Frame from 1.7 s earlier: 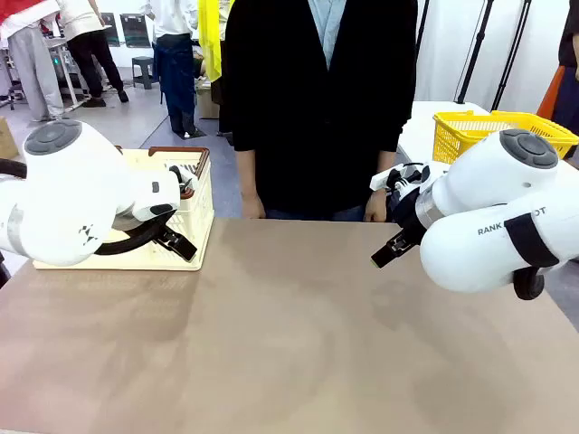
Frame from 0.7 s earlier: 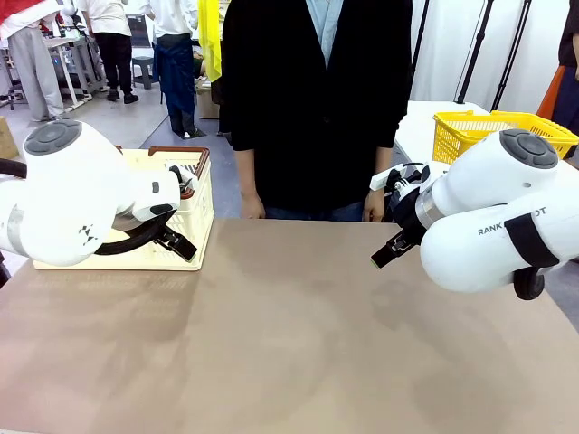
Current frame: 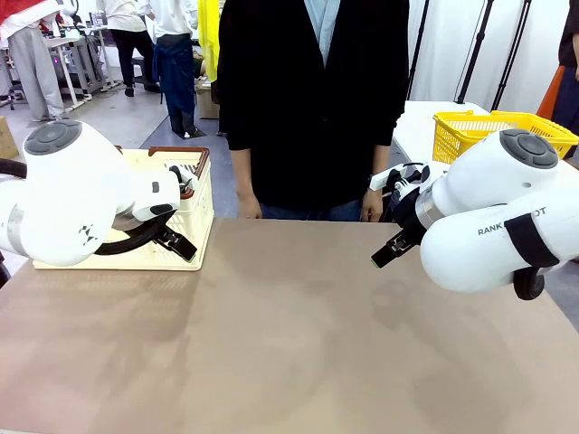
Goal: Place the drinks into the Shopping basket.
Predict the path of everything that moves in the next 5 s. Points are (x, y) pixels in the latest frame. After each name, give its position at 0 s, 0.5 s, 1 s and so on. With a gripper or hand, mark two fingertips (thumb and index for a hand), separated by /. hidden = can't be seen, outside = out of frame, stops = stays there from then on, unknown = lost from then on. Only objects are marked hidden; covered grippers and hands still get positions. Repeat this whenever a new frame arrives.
blue Pocari Sweat can: hidden hidden (493, 154) (493, 154) (492, 140) (457, 134) (368, 166) (327, 225) (299, 289) (195, 322) (190, 324)
hand on the left: (261, 219)/(253, 230) (262, 219)/(255, 230) (267, 223)/(260, 234) (273, 226)/(266, 237) (274, 225)/(267, 237) (312, 198)/(309, 209) (326, 176)/(333, 192) (327, 215)/(329, 239) (308, 285)/(293, 310) (221, 330)/(175, 343) (265, 253)/(241, 264)
hand on the right: (365, 220)/(373, 226) (367, 220)/(376, 223) (415, 163)/(422, 170) (475, 132)/(485, 134) (495, 127)/(505, 118) (453, 119)/(472, 111) (369, 144)/(385, 160) (351, 185)/(359, 203) (376, 216)/(382, 219) (373, 212)/(377, 216) (360, 216)/(365, 221)
robot's left gripper: (190, 259)/(161, 240) (205, 298)/(177, 290) (106, 168)/(108, 205) outside outside outside stops
robot's right gripper: (403, 242)/(374, 262) (401, 282)/(369, 285) (478, 222)/(469, 177) outside outside stops

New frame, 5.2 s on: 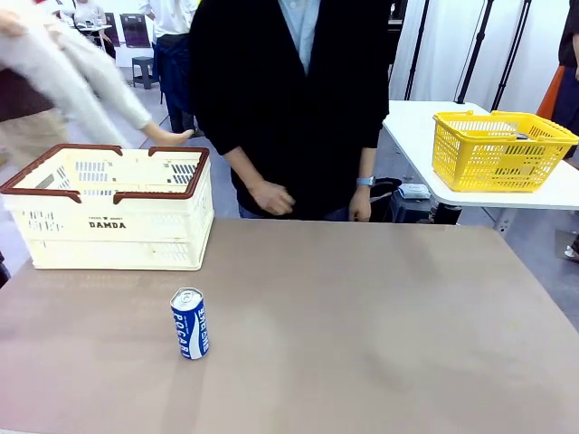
green soda can: hidden hidden hidden hidden hidden hidden hidden (515, 113) (444, 153) (364, 184) (362, 215)
hand on the left: (293, 202)/(289, 211) outside outside (238, 220)/(231, 232) (272, 224)/(264, 235) (291, 224)/(283, 236) (299, 224)/(291, 236) (300, 221)/(293, 233) (319, 204)/(317, 216) (334, 183)/(339, 203) (357, 201)/(352, 223)
hand on the right: (352, 220)/(360, 224) (327, 220)/(337, 227) (339, 219)/(348, 224) (377, 193)/(383, 200) (471, 140)/(481, 143) (513, 123)/(526, 119) (512, 125)/(525, 118) (516, 104)/(531, 94) (438, 135)/(460, 139) (369, 175)/(381, 199) (379, 212)/(386, 222)
robot's left gripper: outside outside (125, 190)/(107, 234) (165, 247)/(119, 244) (174, 245)/(124, 240) (174, 249)/(125, 243) (200, 287)/(149, 283) (215, 316)/(167, 311) (218, 324)/(172, 317) (213, 323)/(177, 317) (209, 320)/(181, 316)

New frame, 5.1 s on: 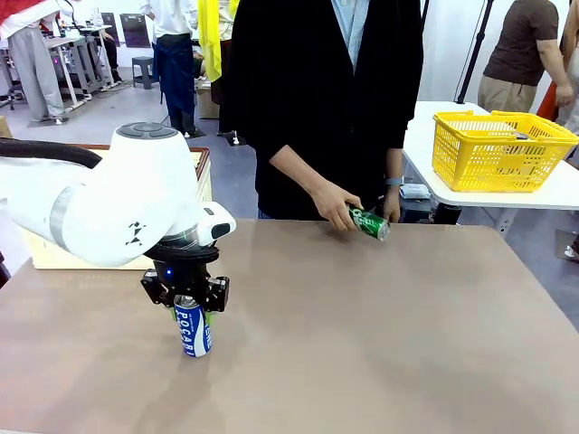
blue Pocari Sweat can: (193, 322) (170, 282) (113, 214) (113, 208) (121, 159) (141, 169) (143, 205) (145, 227) (147, 232) stops
green soda can: (365, 222) (423, 297) (431, 329) (431, 329) (434, 330) (437, 332) stops
hand on the left: (362, 207)/(354, 229) (429, 276)/(404, 300) (452, 314)/(412, 325) (456, 315)/(407, 329) (460, 315)/(409, 330) (463, 316)/(413, 331) (455, 301)/(411, 318) (407, 258)/(381, 277) (283, 208)/(276, 219) (219, 194)/(212, 209) (235, 217)/(227, 227)
hand on the right: (385, 220)/(392, 225) (382, 215)/(387, 221) outside outside outside outside outside (384, 215)/(390, 221) (365, 220)/(373, 228) (338, 219)/(346, 227) (340, 219)/(348, 226)
robot's left gripper: (209, 320)/(181, 316) (182, 268)/(151, 265) (133, 214)/(97, 213) (133, 212)/(98, 211) (135, 148)/(107, 152) (155, 158)/(131, 160) (158, 208)/(135, 210) (158, 217)/(134, 218) (161, 207)/(123, 209) (146, 138)/(105, 152) (38, 137)/(28, 179)

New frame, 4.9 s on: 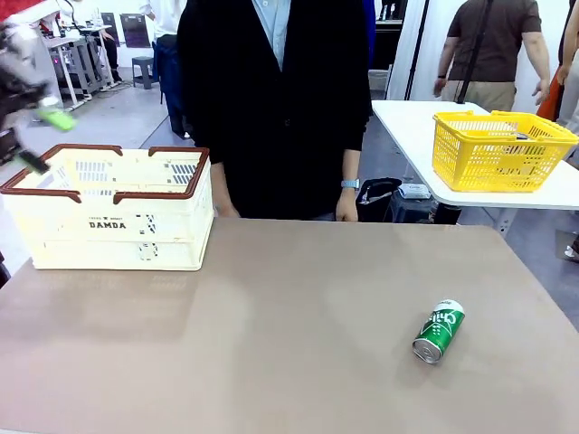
blue Pocari Sweat can: (516, 156) (516, 156) (516, 156) (516, 156) (514, 153) (503, 133) (463, 123) (355, 171) (311, 191) (304, 193) (301, 192)
hand on the left: (239, 217)/(230, 228) (221, 216)/(214, 226) (261, 219)/(254, 231) (287, 222)/(279, 234) (282, 221)/(275, 232) (292, 219)/(285, 230) (327, 205)/(324, 216) (331, 174)/(336, 195) (309, 177)/(317, 201) (302, 179)/(310, 203) (299, 177)/(306, 202)
hand on the right: (338, 219)/(346, 227) (347, 220)/(356, 223) (416, 145)/(416, 161) (495, 109)/(494, 122) (507, 133)/(521, 134) (498, 125)/(515, 113) (456, 109)/(479, 102) (354, 153)/(369, 171) (368, 209)/(376, 218) (362, 220)/(368, 228) (368, 220)/(375, 229)
robot's left gripper: (71, 132)/(50, 168) outside stops
robot's right gripper: outside outside outside outside outside (536, 274)/(500, 240) (511, 284)/(467, 264) (499, 299)/(453, 284) outside (537, 300)/(493, 279) (475, 331)/(427, 324)

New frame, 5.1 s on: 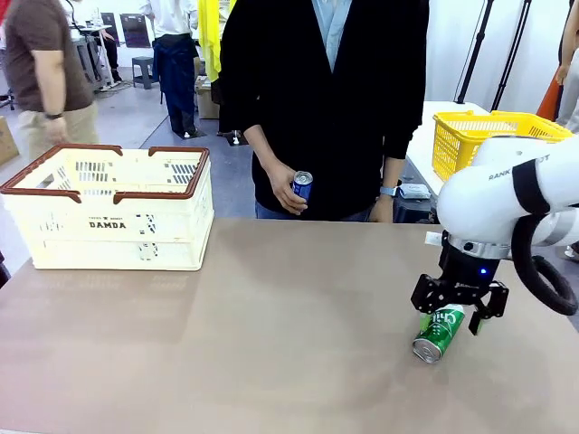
green soda can: (439, 332) (439, 332) (439, 332) (440, 332) (441, 333) (443, 332) (444, 323) (449, 314) (465, 300) (482, 287) (515, 288)
blue Pocari Sweat can: (300, 192) (300, 193) (299, 193) (300, 194) (300, 194) (300, 194) (299, 191) (284, 195) (214, 232) (143, 268) (129, 278)
hand on the left: (299, 176)/(306, 202) (299, 177)/(305, 202) (298, 178)/(304, 203) (298, 178)/(304, 204) (299, 179)/(305, 204) (300, 178)/(304, 203) (300, 175)/(302, 199) (287, 179)/(284, 201) (222, 215)/(204, 231) (157, 251)/(124, 261) (154, 220)/(128, 227)
hand on the right: (371, 221)/(378, 229) (360, 220)/(367, 229) (366, 220)/(374, 229) (366, 220)/(373, 229) (365, 220)/(372, 229) (365, 220)/(372, 229) (364, 220)/(372, 229) (363, 220)/(372, 229) (362, 220)/(370, 229) stops
robot's right gripper: (472, 334)/(424, 328) (473, 332)/(427, 326) (467, 316)/(421, 295) (482, 329)/(434, 308) (472, 339)/(425, 317) (467, 352)/(428, 335) (457, 354)/(434, 344) (445, 322)/(422, 315) (362, 291)/(343, 288) (434, 294)/(417, 286) (514, 305)/(498, 290)

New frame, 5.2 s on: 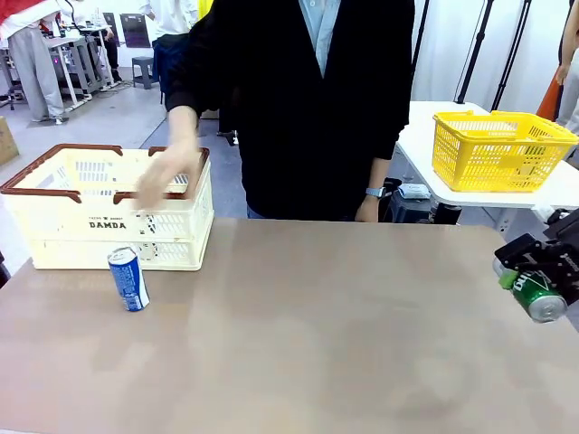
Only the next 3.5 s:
green soda can: (529, 289) (498, 274) (409, 287) (319, 300) (265, 310) (263, 318) (263, 324) (261, 324)
hand on the left: (159, 201)/(138, 207) (275, 215)/(269, 226) (257, 216)/(250, 227) (238, 217)/(231, 228) (231, 217)/(224, 229) (249, 218)/(242, 230) (269, 219)/(261, 230) (274, 217)/(267, 229)
robot's right gripper: (509, 307)/(493, 292) (475, 288)/(461, 274) (293, 278)/(279, 265) (253, 320)/(237, 310) (256, 322)/(241, 314) (257, 328)/(239, 324) (266, 333)/(246, 332) (267, 329)/(239, 328)

